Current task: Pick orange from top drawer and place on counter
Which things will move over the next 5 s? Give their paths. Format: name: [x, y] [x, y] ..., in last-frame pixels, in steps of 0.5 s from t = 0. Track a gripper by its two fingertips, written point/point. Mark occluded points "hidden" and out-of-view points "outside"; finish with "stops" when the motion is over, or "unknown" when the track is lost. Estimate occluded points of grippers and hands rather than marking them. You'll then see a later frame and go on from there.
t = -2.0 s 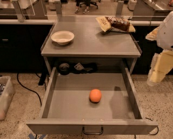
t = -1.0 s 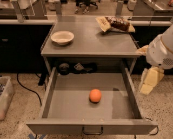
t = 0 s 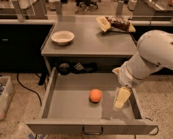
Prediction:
robot gripper: [116, 109]/[113, 71] [109, 109]/[107, 71] [102, 110]/[100, 74] [97, 113]/[96, 79] [95, 115]/[95, 82] [94, 113]/[94, 82] [89, 106]/[90, 77] [90, 106]/[90, 78] [94, 109]/[95, 83] [93, 107]/[94, 85] [93, 104]/[94, 88]

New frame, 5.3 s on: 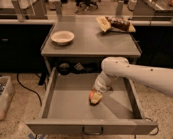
orange: [95, 96] [95, 89] [95, 76] [95, 61] [92, 46] [89, 42] [87, 42] stops
robot gripper: [93, 103]/[94, 90] [93, 95]/[92, 82] [94, 83]/[91, 69] [93, 68]/[90, 53] [91, 53]/[89, 40] [87, 49]/[86, 36] [85, 48]/[84, 35] [84, 50]/[84, 37] [85, 50]/[85, 36] [85, 49]/[85, 36] [85, 51]/[86, 34]

